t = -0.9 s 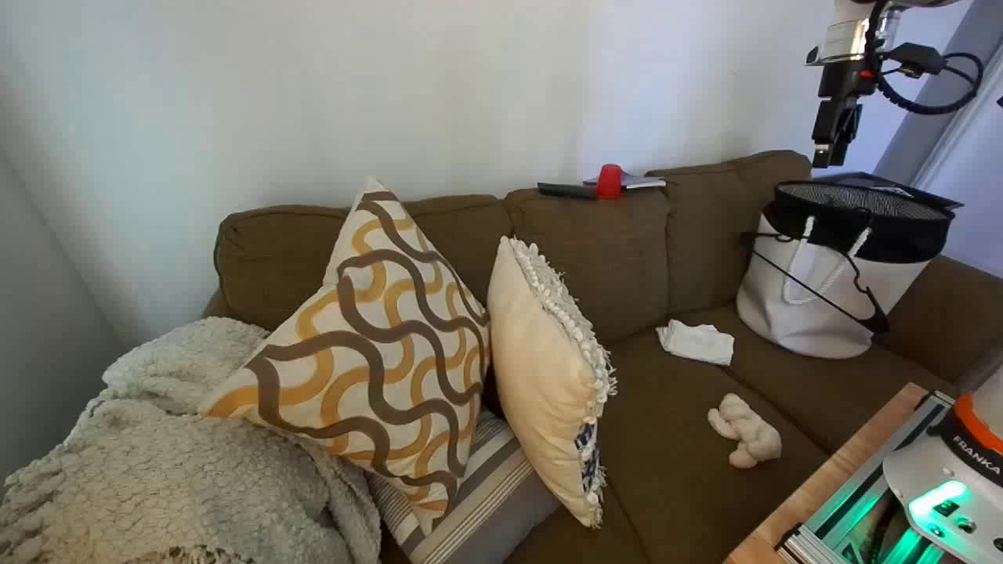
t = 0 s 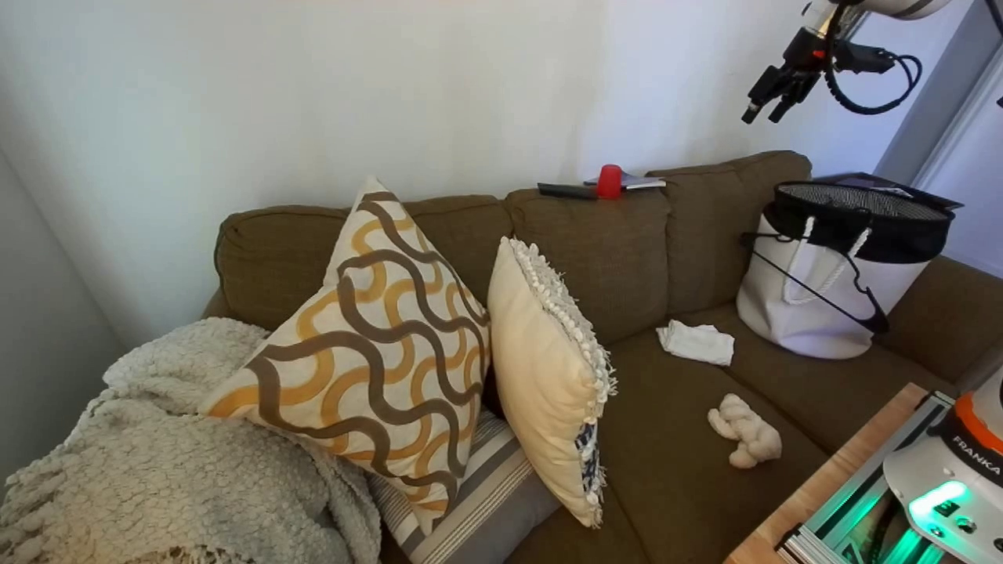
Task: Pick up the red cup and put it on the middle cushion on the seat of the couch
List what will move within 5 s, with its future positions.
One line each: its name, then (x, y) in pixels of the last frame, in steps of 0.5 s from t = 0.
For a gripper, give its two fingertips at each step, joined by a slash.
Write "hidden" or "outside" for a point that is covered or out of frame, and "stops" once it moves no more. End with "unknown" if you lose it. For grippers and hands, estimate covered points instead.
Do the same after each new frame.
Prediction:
red cup: (610, 182) (610, 182) (610, 182) (610, 182) (610, 182) (610, 182) (610, 182) (610, 182) (612, 183) (607, 176) (607, 159)
gripper: (772, 121)/(748, 123) (718, 124)/(692, 124) (713, 124)/(687, 124) (705, 136)/(680, 135) (680, 163)/(657, 168) (669, 162)/(646, 172) (639, 162)/(616, 167) (621, 169)/(598, 171) (624, 174)/(607, 176) (620, 167)/(603, 170) (614, 147)/(598, 151)

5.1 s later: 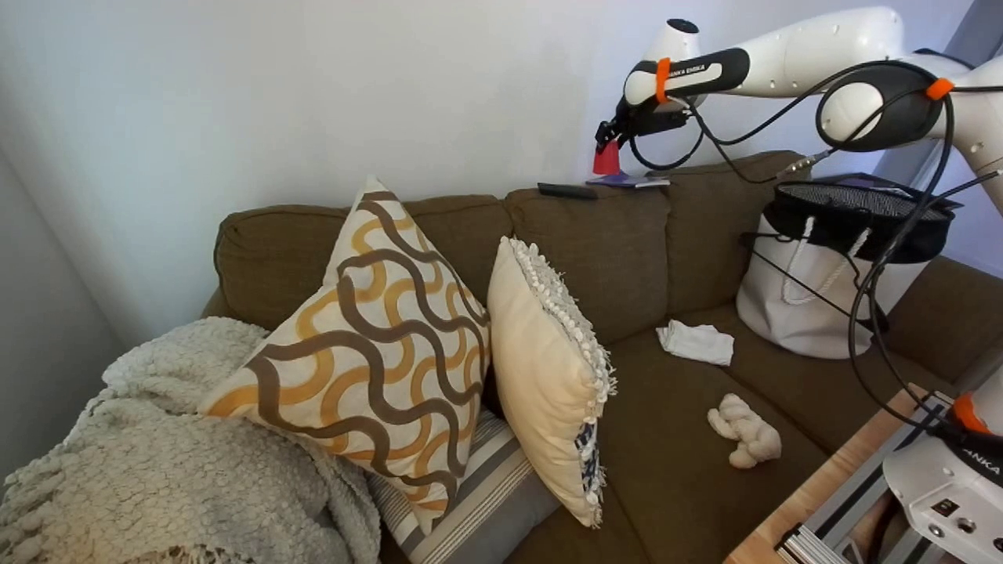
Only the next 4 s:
red cup: (607, 157) (613, 193) (604, 264) (602, 299) (609, 309) (622, 339) (613, 342) (600, 345) hidden
gripper: (617, 148)/(601, 152) (630, 178)/(610, 181) (609, 260)/(590, 257) (613, 288)/(594, 284) (621, 304)/(601, 302) (635, 329)/(613, 330) (627, 329)/(605, 331) (612, 338)/(591, 339) (612, 344)/(583, 346)

